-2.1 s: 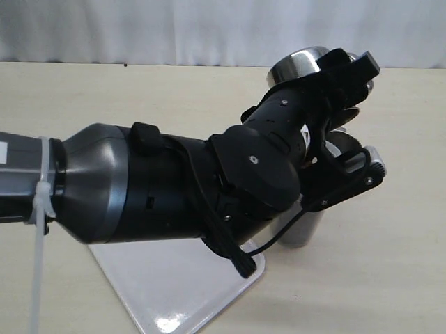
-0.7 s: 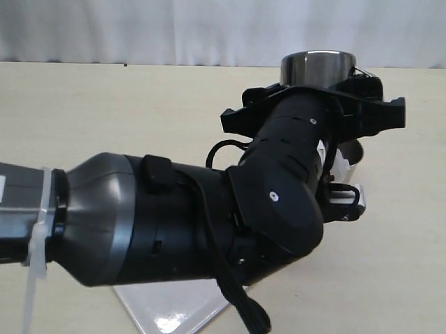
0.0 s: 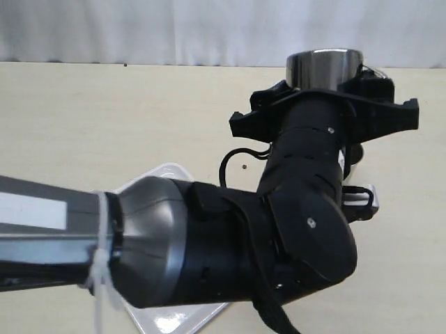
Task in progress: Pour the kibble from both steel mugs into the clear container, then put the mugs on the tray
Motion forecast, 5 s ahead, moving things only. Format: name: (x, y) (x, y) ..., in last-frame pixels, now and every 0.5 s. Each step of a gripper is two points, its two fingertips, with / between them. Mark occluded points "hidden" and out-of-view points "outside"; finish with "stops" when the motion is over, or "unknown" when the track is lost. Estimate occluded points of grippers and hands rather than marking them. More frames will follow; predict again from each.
steel mug: (323, 88) (277, 95) (181, 125) (150, 153) (168, 176) (162, 194) stops
left gripper: (284, 85)/(362, 72) (249, 104)/(301, 76) (188, 159)/(174, 112) (174, 177)/(144, 141) (191, 195)/(159, 160) (182, 208)/(148, 176) (107, 220)/(127, 156) (53, 262)/(87, 188) (29, 328)/(36, 272) (14, 333)/(38, 301) outside

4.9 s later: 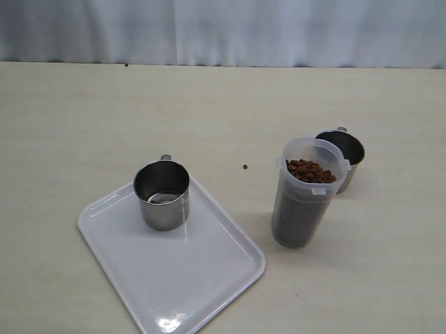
steel mug: (339, 160) (339, 160) (339, 160) (339, 160) (339, 160) (339, 160) (339, 160) (339, 159) (340, 156) (390, 114) (313, 162)
right gripper: outside outside outside outside outside outside (341, 183)/(392, 180) (326, 178)/(374, 167) (318, 164)/(360, 153) (361, 120)/(413, 107) (270, 200)/(324, 134)

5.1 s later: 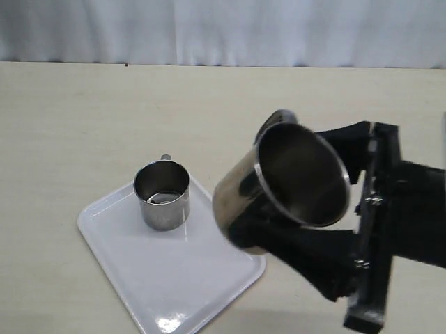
steel mug: (280, 185) (120, 250) (141, 276) (157, 278) stops
right gripper: (233, 233)/(286, 150) (98, 285)/(143, 230) (118, 298)/(167, 254) (121, 279)/(184, 235) (202, 226)/(229, 187) (367, 217)/(376, 178) outside outside outside outside outside

